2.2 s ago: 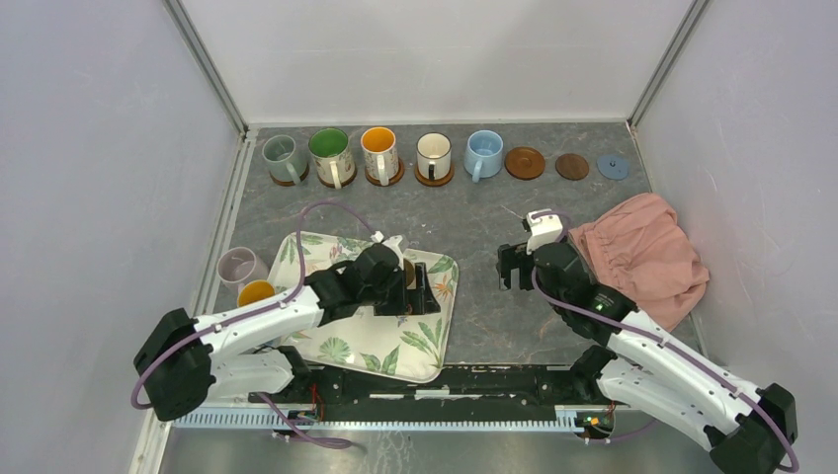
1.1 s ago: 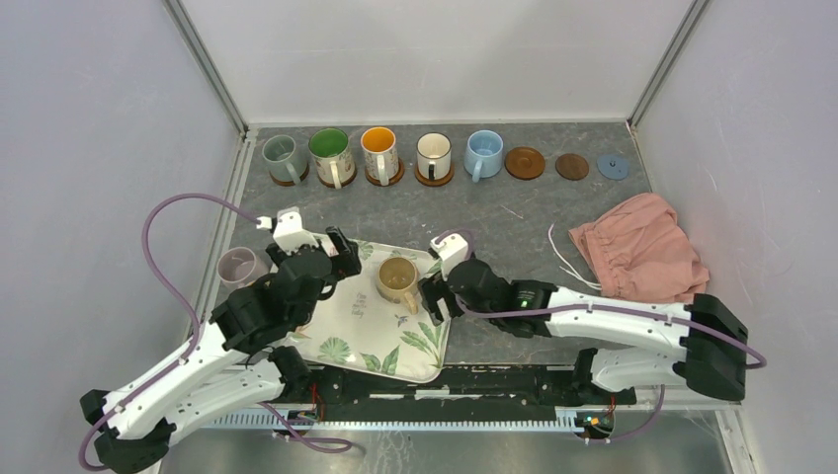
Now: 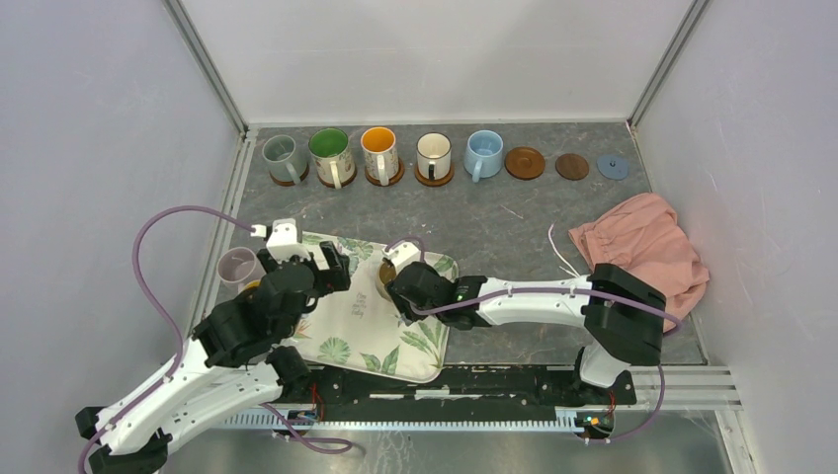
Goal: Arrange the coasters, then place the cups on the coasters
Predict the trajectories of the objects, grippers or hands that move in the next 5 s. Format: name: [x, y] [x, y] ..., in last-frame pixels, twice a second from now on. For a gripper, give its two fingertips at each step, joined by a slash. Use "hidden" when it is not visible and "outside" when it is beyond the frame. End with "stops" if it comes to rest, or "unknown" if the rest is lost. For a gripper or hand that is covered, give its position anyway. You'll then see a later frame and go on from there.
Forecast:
tan mug: [399, 282] [399, 281] [397, 280] [407, 261] [433, 231] [482, 200] [523, 171] [533, 153] stops
robot's right gripper: [400, 307]/[417, 294] [404, 306]/[413, 300] [409, 302]/[414, 298] [416, 283]/[421, 279] [443, 256]/[448, 253] [488, 224]/[494, 222] [528, 192]/[535, 192] [529, 167]/[535, 167] stops

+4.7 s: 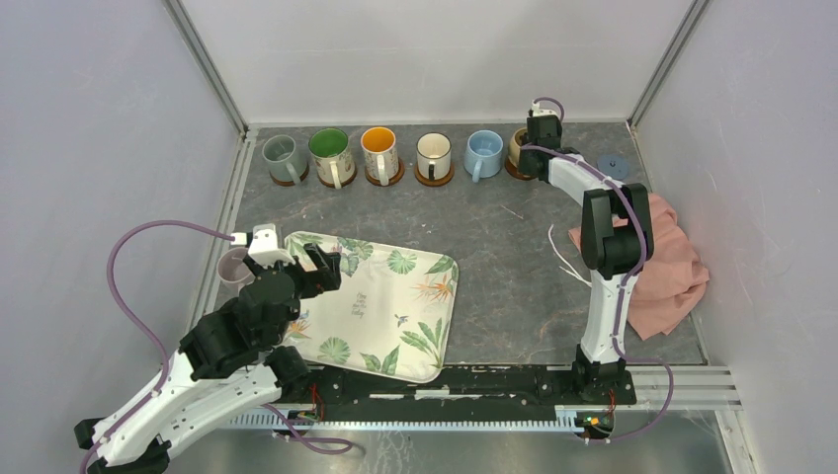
robot's left gripper: [299, 259]/[338, 253] [299, 259]/[338, 253] [299, 259]/[338, 253] [299, 259]/[338, 253] [299, 259]/[338, 253] [294, 260]/[334, 253] [283, 276]/[323, 259] [248, 287]/[280, 258] [224, 290]/[249, 257] [235, 295]/[258, 262] [229, 305]/[249, 270]
robot's right gripper: [526, 166]/[531, 167] [526, 167]/[531, 167] [526, 167]/[531, 167] [526, 167]/[532, 168] [526, 158]/[537, 159] [524, 162]/[557, 165] [492, 190]/[527, 187] [472, 214]/[505, 207] [467, 215]/[500, 207] [462, 218]/[494, 209] [460, 219]/[492, 209]

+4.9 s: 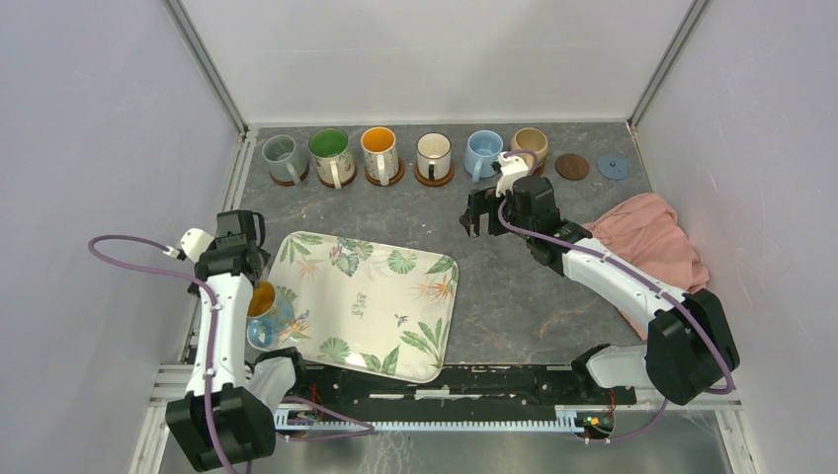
blue mug with orange interior: [266, 314] [279, 308] [293, 301] [323, 290] [328, 281] [329, 280] [336, 280] [349, 277] stops
robot's left gripper: [230, 304]/[250, 269] [236, 313]/[254, 278] [263, 307]/[283, 273] [303, 292]/[326, 261] [305, 276]/[332, 249] [301, 274]/[333, 251] [316, 283]/[349, 263] [356, 290]/[391, 275] [342, 279]/[377, 262] [314, 249]/[351, 232] [293, 235]/[333, 220]
robot's right gripper: [461, 218]/[493, 209] [459, 219]/[490, 209] [459, 219]/[490, 209] [458, 220]/[489, 210] [457, 222]/[487, 212] [455, 224]/[486, 213] [455, 224]/[486, 213] [455, 226]/[486, 214] [451, 232]/[481, 219] [417, 255]/[445, 235] [369, 279]/[394, 253]

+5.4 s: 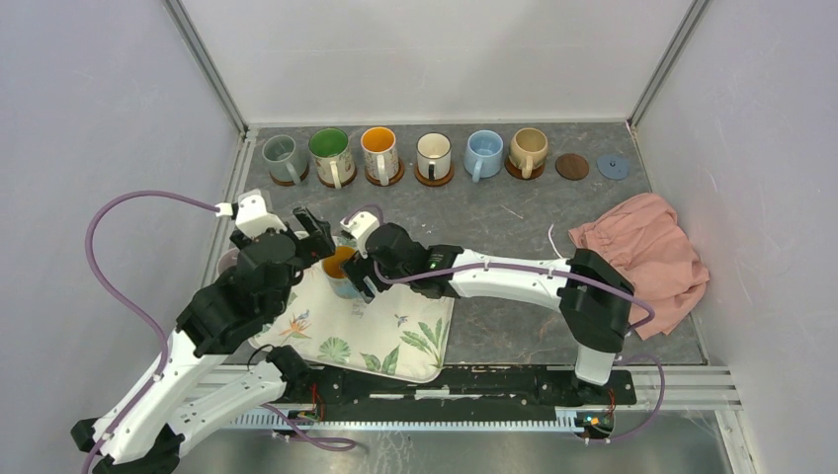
blue mug with orange interior: [347, 274] [347, 274] [347, 275] [347, 275] [346, 275] [359, 274] [383, 261] [423, 240] [485, 213] [542, 191] [568, 171]
robot's left gripper: [287, 237]/[327, 222] [263, 239]/[302, 221] [252, 243]/[290, 223] [251, 243]/[290, 223] [253, 244]/[292, 224] [259, 246]/[298, 227] [269, 246]/[308, 228] [285, 242]/[324, 227] [294, 241]/[334, 229] stops
robot's right gripper: [355, 285]/[378, 260] [353, 292]/[372, 270] [351, 294]/[367, 276] [356, 290]/[365, 280] [359, 287]/[364, 281] [374, 287]/[378, 281] [390, 274]/[395, 269] [429, 259]/[436, 254] [484, 232]/[491, 230] [549, 214]/[557, 213] [572, 199]/[580, 200]

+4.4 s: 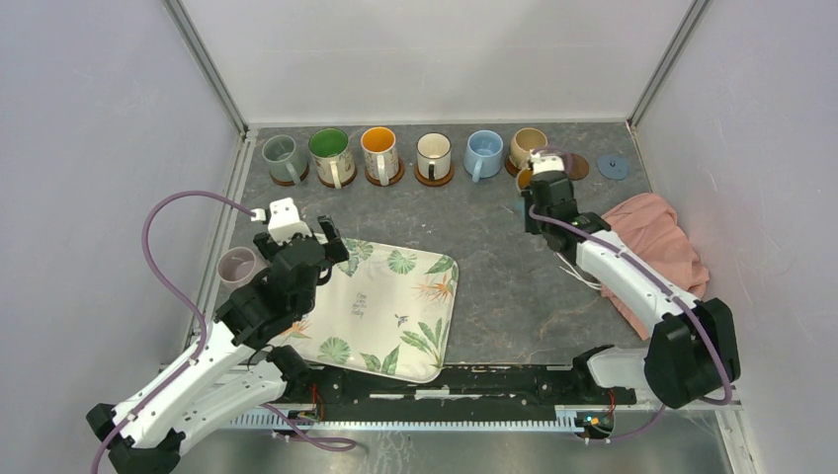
blue mug with orange interior: [536, 196] [562, 176] [588, 156] [615, 139] [622, 146] stops
robot's right gripper: [530, 216]/[538, 216] [569, 204]/[577, 205] [580, 177]/[588, 178] [606, 153]/[613, 155] [613, 161]/[620, 163] [610, 167]/[617, 169] [609, 166]/[616, 168] [613, 163]/[620, 165] [613, 166]/[620, 168] [610, 164]/[622, 168] [606, 151]/[636, 162]

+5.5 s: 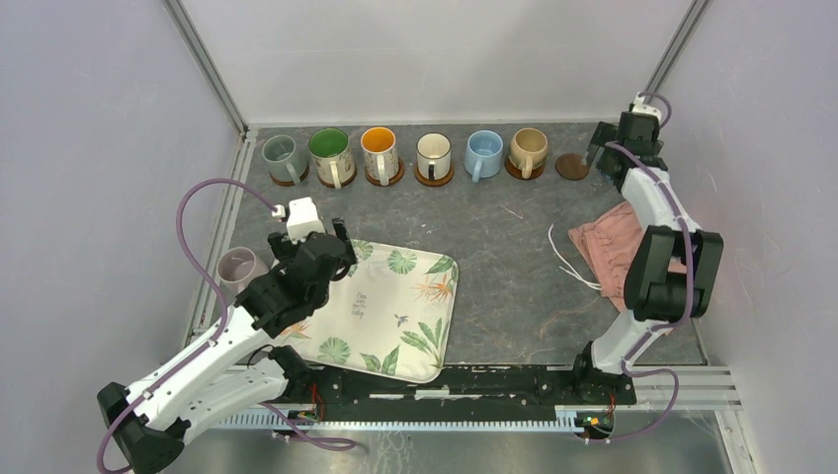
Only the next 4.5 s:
robot's left gripper: [301, 247]/[341, 237] [265, 261]/[301, 241] [233, 278]/[261, 249] [232, 293]/[252, 260] [240, 288]/[261, 256] [257, 281]/[280, 253] [254, 282]/[277, 253] [258, 288]/[273, 266] [263, 279]/[266, 274] [266, 280]/[270, 275]
robot's right gripper: [594, 159]/[629, 171] [519, 185]/[555, 187] [482, 199]/[515, 194] [476, 198]/[510, 191] stops

